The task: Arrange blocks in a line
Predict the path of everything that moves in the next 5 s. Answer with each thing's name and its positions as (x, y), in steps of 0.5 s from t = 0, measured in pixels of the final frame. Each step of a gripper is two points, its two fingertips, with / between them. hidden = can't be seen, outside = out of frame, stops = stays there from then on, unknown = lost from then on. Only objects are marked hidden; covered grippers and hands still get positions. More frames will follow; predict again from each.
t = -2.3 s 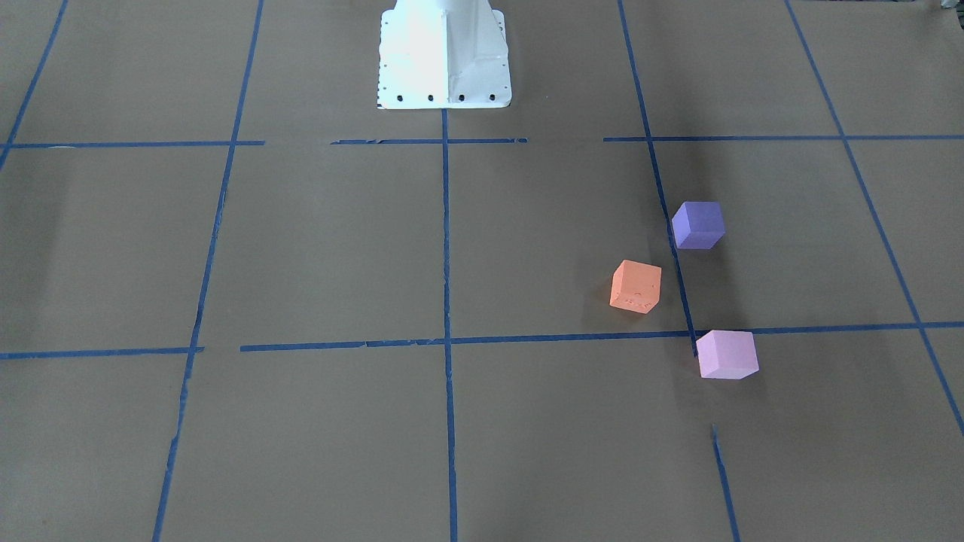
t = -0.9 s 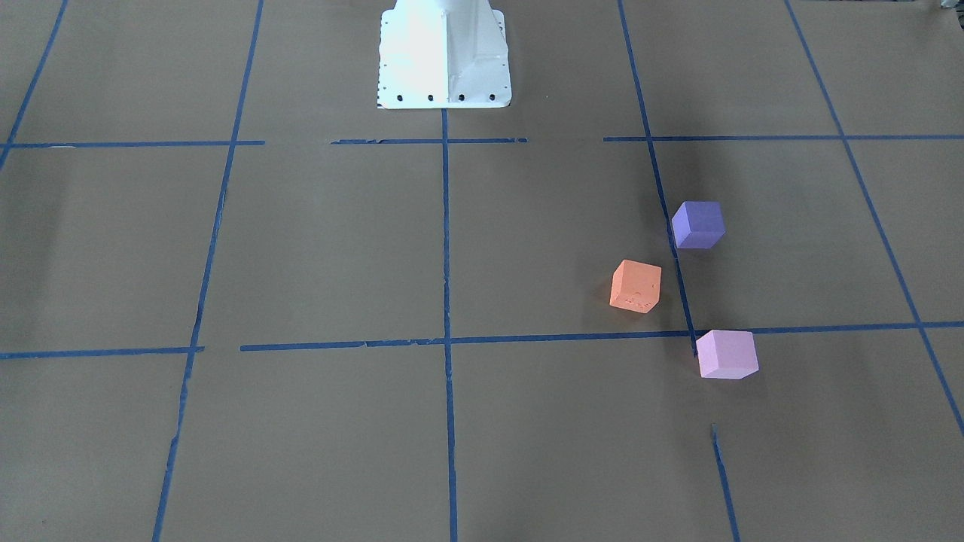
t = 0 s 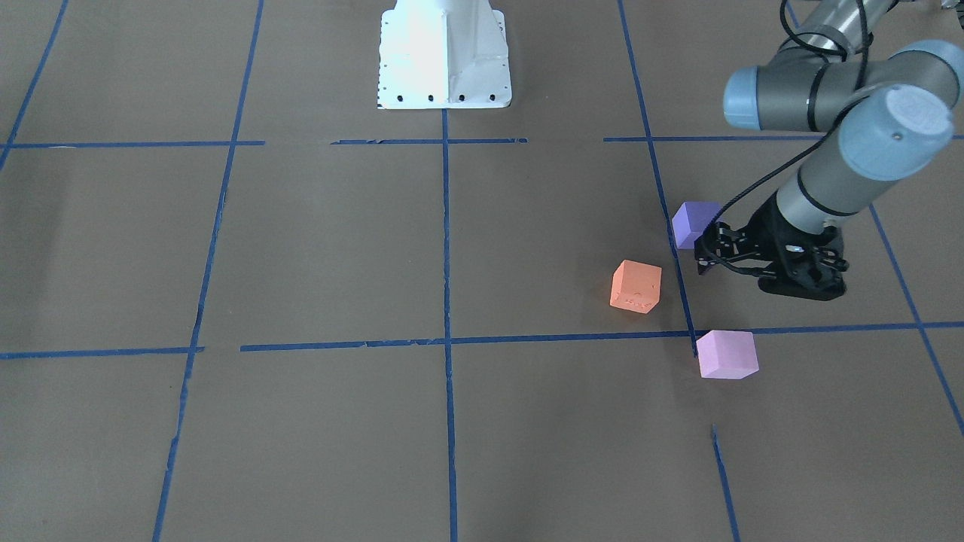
orange block: (636, 286) (636, 286) (636, 286) (636, 286) (636, 286) (636, 286) (636, 287) (636, 288) (645, 286) (691, 277) (736, 267)
robot's left gripper: (760, 278)/(702, 269) (695, 275)/(641, 263) (676, 282)/(625, 268) (667, 279)/(616, 266) (665, 282)/(615, 270) (662, 285)/(613, 274) (660, 290)/(610, 279) (650, 290)/(610, 280) (653, 289)/(621, 281) (721, 277)/(686, 273) (748, 266)/(714, 262)

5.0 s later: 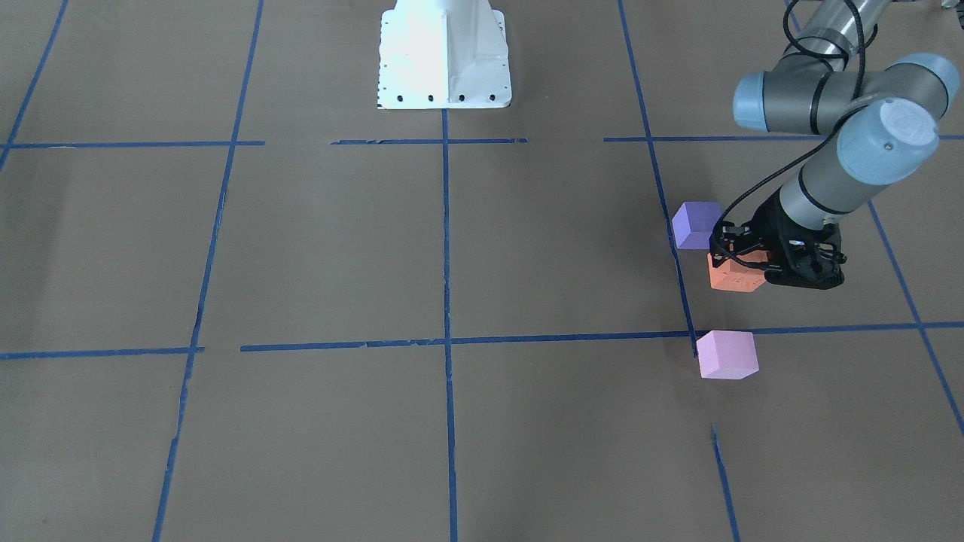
orange block: (738, 267) (737, 275) (735, 283) (729, 289) (725, 289) (721, 288) (718, 288) stops
robot's left gripper: (748, 266)/(714, 262) (747, 272)/(714, 269) (743, 283)/(711, 281) (736, 288)/(705, 286) (731, 288)/(699, 286) (727, 288)/(696, 285) (724, 288)/(693, 286) (727, 288)/(687, 284) (733, 285)/(684, 282) (728, 275)/(680, 273) (740, 260)/(691, 257)

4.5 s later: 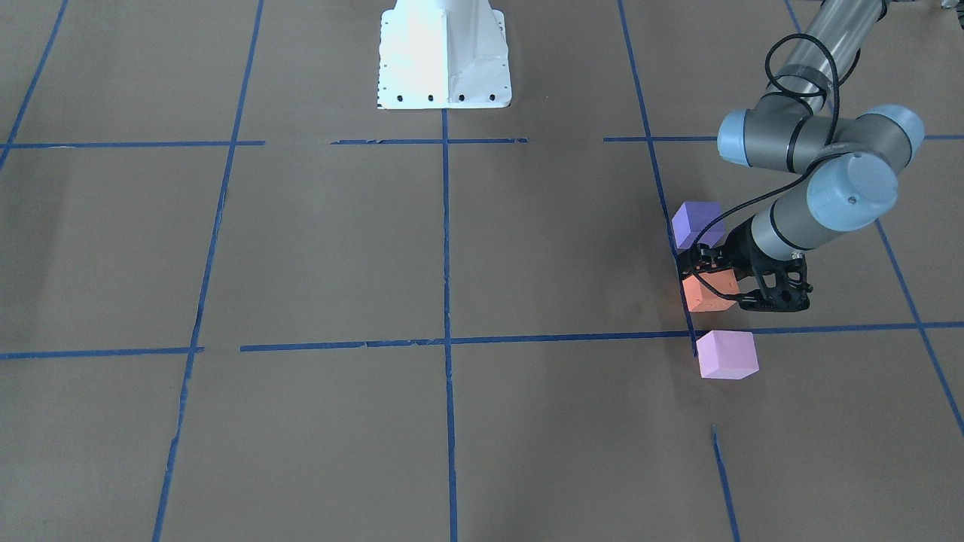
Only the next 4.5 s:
robot's left gripper: (728, 276)/(680, 274) (738, 261)/(690, 258) (782, 259)/(729, 255) (889, 263)/(829, 253) outside/(959, 232) outside outside outside outside outside

